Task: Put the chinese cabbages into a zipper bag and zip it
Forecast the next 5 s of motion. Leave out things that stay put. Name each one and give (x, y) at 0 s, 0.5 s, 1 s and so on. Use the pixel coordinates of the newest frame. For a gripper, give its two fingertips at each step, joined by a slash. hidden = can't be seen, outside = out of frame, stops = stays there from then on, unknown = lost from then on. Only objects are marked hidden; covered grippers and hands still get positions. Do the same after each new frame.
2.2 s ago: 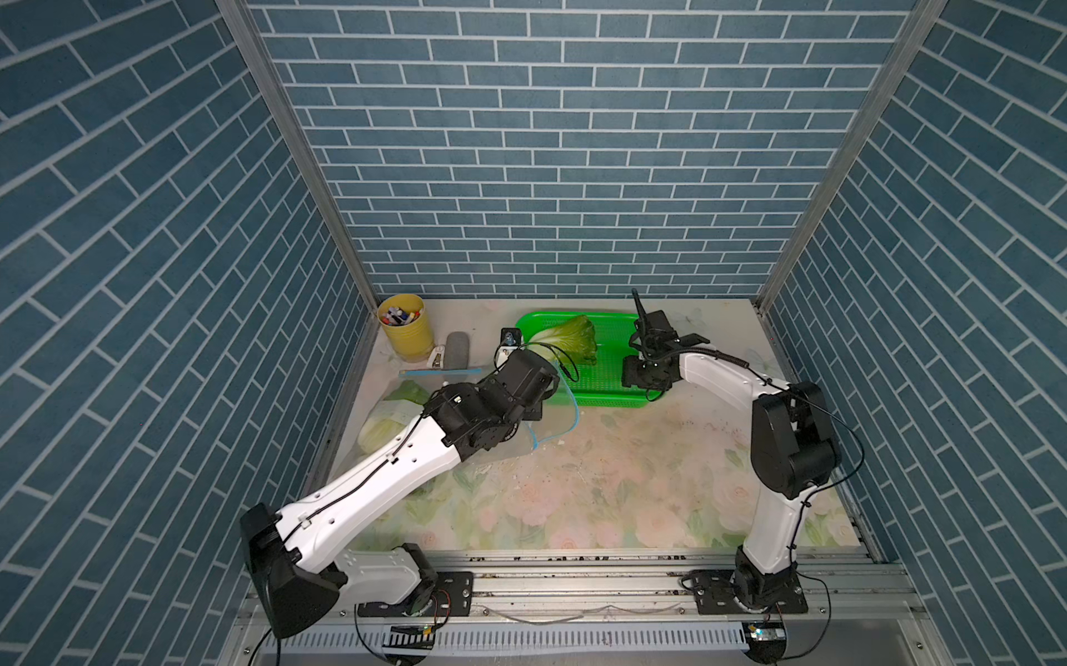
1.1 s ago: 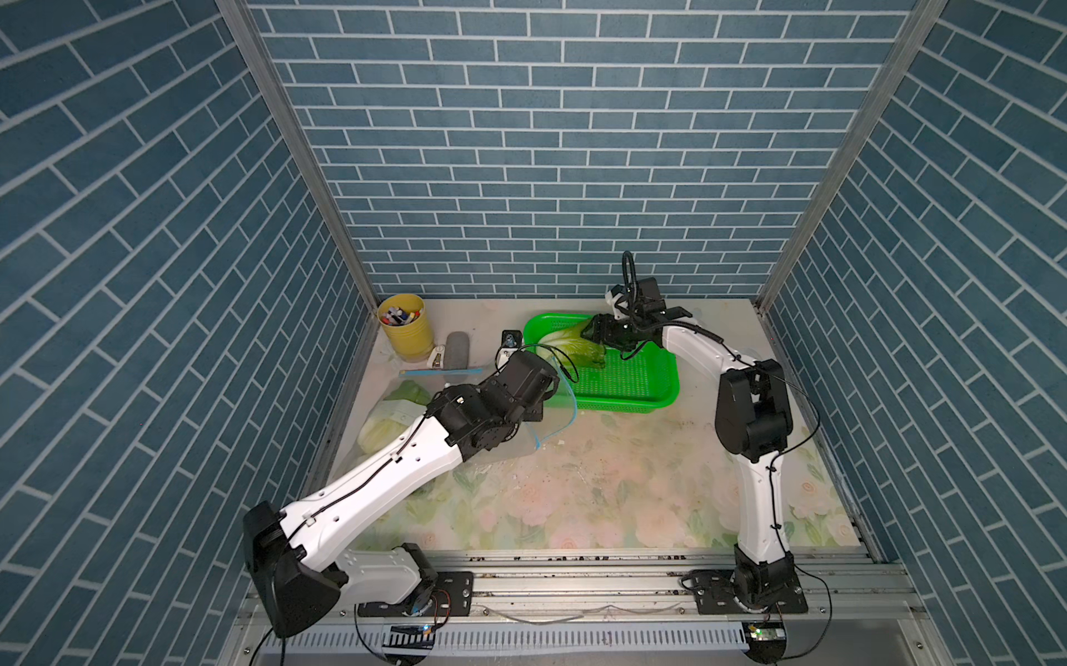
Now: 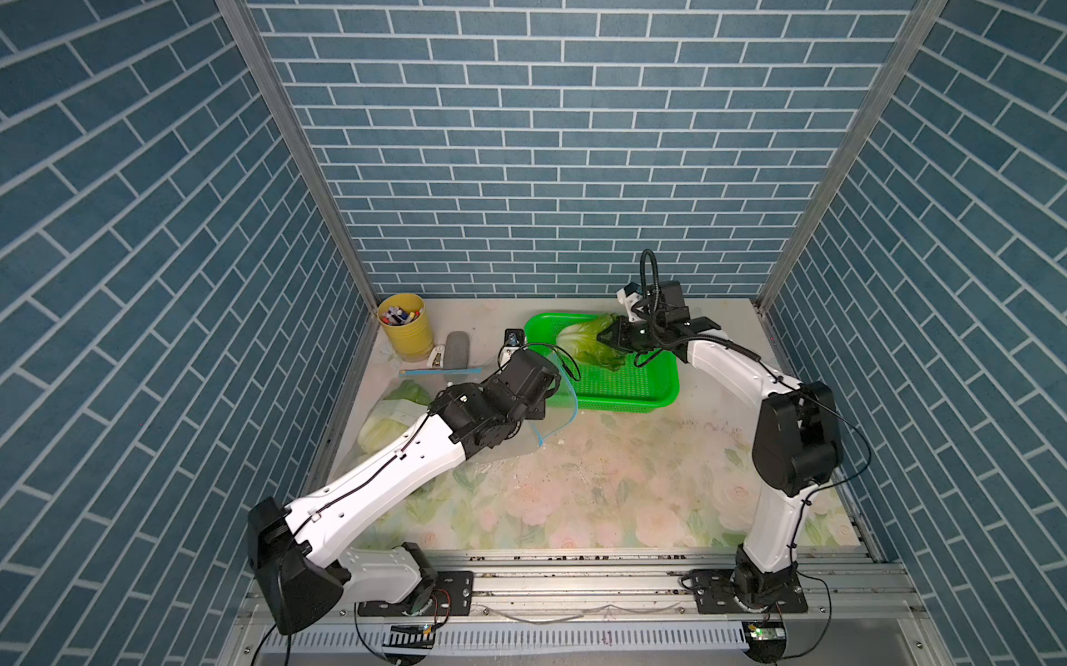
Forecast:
chinese cabbage: (592, 341) (632, 350) (627, 371) (612, 390) (605, 398) (595, 398) (577, 400) (566, 404) (558, 413) stops
clear zipper bag with blue seal: (514, 420) (520, 418) (523, 417) (525, 417) (523, 418) (525, 418) (528, 418) (532, 418) (537, 418) stops
robot's left gripper: (523, 386)/(524, 386) (536, 386)/(536, 386) (548, 386)/(548, 386) (551, 385)/(552, 385) (553, 382)/(554, 382) (560, 383)/(560, 383) (562, 381)/(563, 381) (560, 378)/(561, 378) stops
robot's right gripper: (599, 338)/(599, 338) (640, 350)/(641, 350) (653, 372)/(654, 372) (624, 391)/(625, 391) (619, 398)/(619, 398) (603, 395)/(604, 395) (582, 393)/(583, 393) (572, 396)/(577, 395) (593, 390)/(602, 386) (604, 420)/(616, 419) (594, 421)/(598, 421)

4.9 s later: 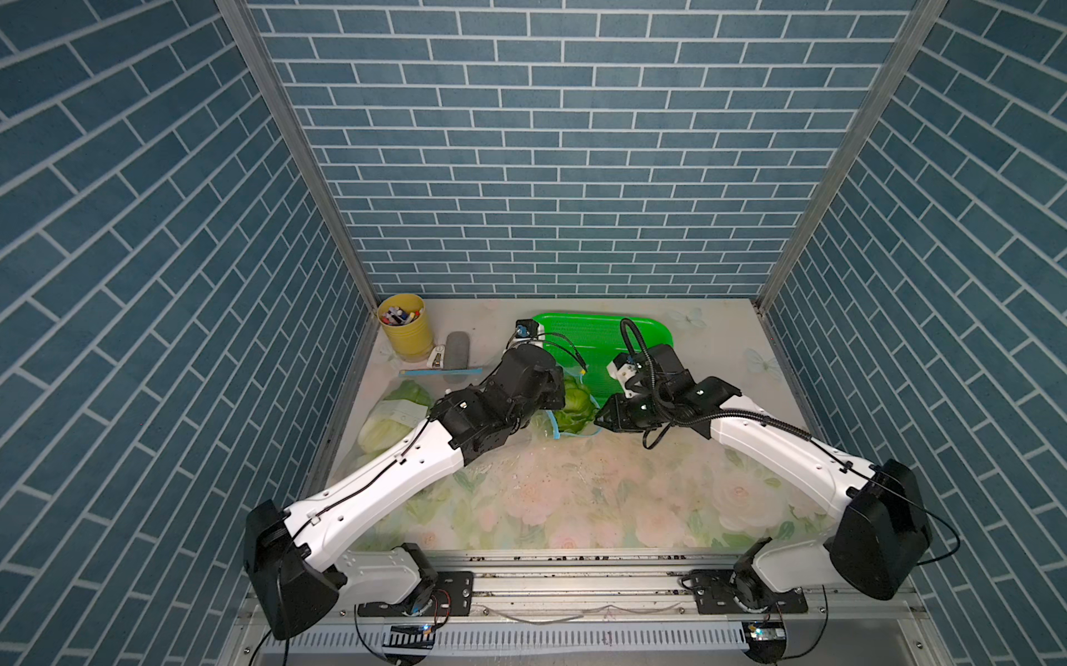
chinese cabbage: (558, 410) (562, 406) (562, 431) (558, 429) (555, 430) (553, 430) (551, 429) (549, 428) (550, 432) (550, 436) (563, 436)
clear zipper bag with blue seal: (540, 415) (549, 411) (562, 403) (559, 402) (557, 400) (556, 400) (554, 399) (551, 398) (549, 403) (553, 411) (569, 414)
robot's left gripper: (554, 372)/(554, 372) (556, 372)/(556, 372) (544, 360)/(544, 360) (542, 364)/(542, 364) (542, 361)/(543, 361) (543, 359)/(544, 359) (544, 356)/(545, 356) (543, 358)/(543, 357) (526, 359)/(539, 354) (466, 348)/(494, 345) (477, 376)/(504, 386)
robot's right gripper: (594, 421)/(602, 422) (596, 412)/(596, 412) (588, 364)/(588, 364) (581, 368)/(582, 367) (589, 388)/(606, 379) (573, 436)/(592, 419) (553, 431)/(571, 420) (559, 416)/(561, 415) (562, 411)/(562, 410) (579, 398)/(579, 397) (622, 391)/(622, 390)

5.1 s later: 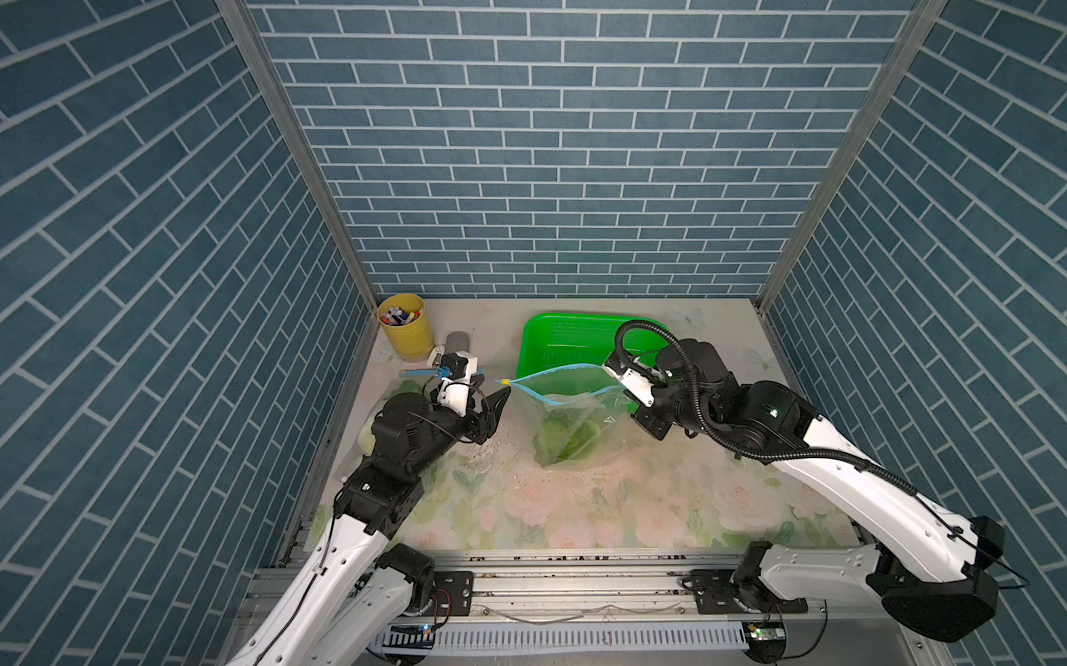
chinese cabbage: (567, 436) (565, 436) (565, 435) (565, 435) (564, 433) (560, 439) (556, 445) (554, 445) (550, 446) (544, 445) (535, 452)
robot's left gripper: (485, 377)/(510, 390) (496, 381)/(515, 395) (515, 377)/(525, 390) (518, 381)/(522, 386) (531, 385)/(531, 385) (545, 382)/(545, 382) (548, 394)/(548, 394) stops
robot's right gripper: (627, 391)/(627, 391) (629, 388)/(630, 387) (627, 389)/(627, 388) (626, 388)/(627, 388) (622, 387)/(629, 379) (598, 369)/(607, 353) (556, 385)/(561, 368) (542, 390)/(544, 376) (540, 389)/(541, 384) (543, 389)/(544, 386) (553, 391)/(554, 387)

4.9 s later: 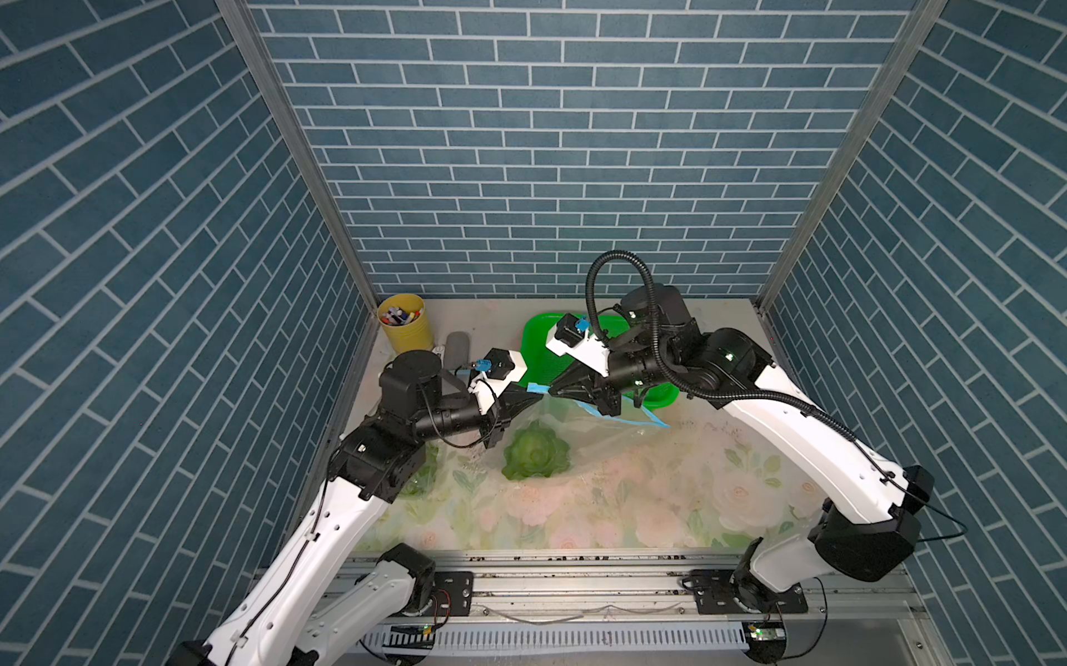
chinese cabbage: (535, 451) (532, 455) (530, 456) (530, 454) (527, 448) (522, 443) (514, 436) (502, 426) (496, 419) (492, 416) (520, 437)
clear zipper bag with blue seal: (572, 433) (567, 435) (565, 436) (565, 435) (560, 430) (555, 425) (545, 417) (532, 404) (525, 396) (522, 390) (546, 416)
robot's left gripper: (541, 394)/(542, 395) (533, 397)/(534, 397) (527, 397)/(527, 398) (521, 397)/(521, 397) (513, 388)/(514, 389) (507, 381)/(507, 381) (497, 373)/(498, 373) (477, 359)/(477, 360) (478, 358)/(478, 358) (470, 340)/(470, 340) (568, 400)/(569, 400)
robot's right gripper: (552, 390)/(553, 387) (561, 395)/(562, 391) (571, 400)/(572, 396) (579, 403)/(580, 400) (590, 403)/(591, 399) (595, 403)/(596, 399) (598, 403)/(599, 400) (602, 403)/(603, 400) (604, 402)/(608, 396) (612, 393)/(632, 371) (642, 360)/(669, 352)

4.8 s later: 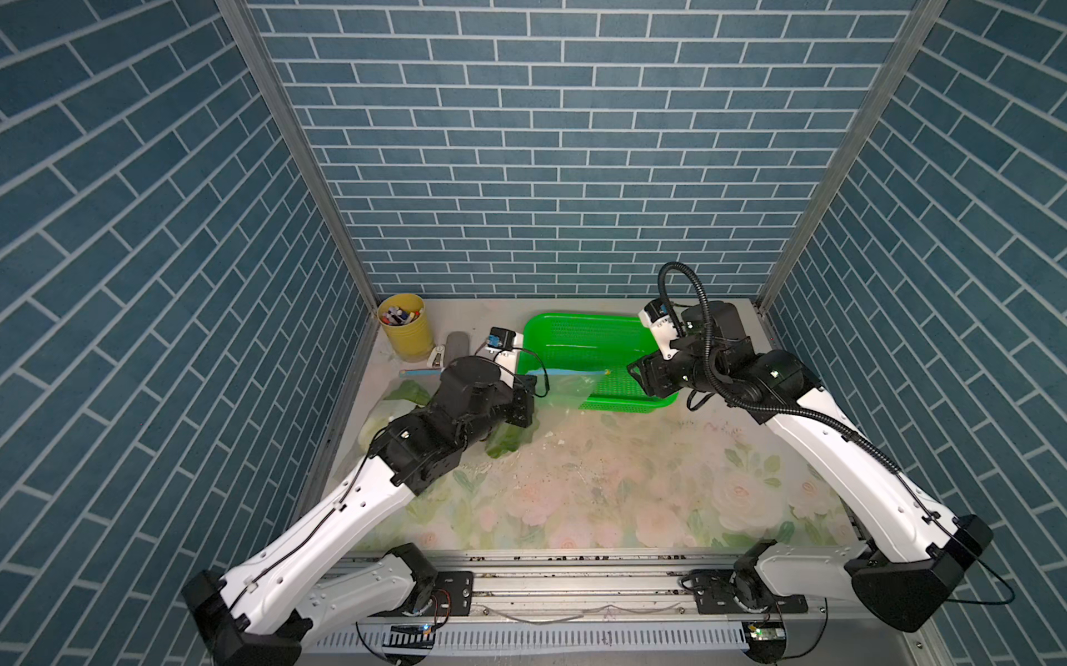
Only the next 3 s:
chinese cabbage: (505, 433) (550, 446) (558, 465) stops
clear zipper bag with blue seal: (535, 408) (567, 431) (587, 446) stops
robot's left gripper: (535, 379)/(535, 379) (617, 431)/(618, 431) (661, 458)/(671, 464) (610, 401)/(655, 428) (417, 374)/(466, 366) (389, 411)/(433, 402) (406, 399)/(448, 396)
robot's right gripper: (629, 368)/(654, 356) (661, 361)/(688, 361) (683, 367)/(708, 373) (704, 360)/(729, 371) (738, 381)/(776, 402) (743, 400)/(786, 417) (720, 395)/(762, 405)

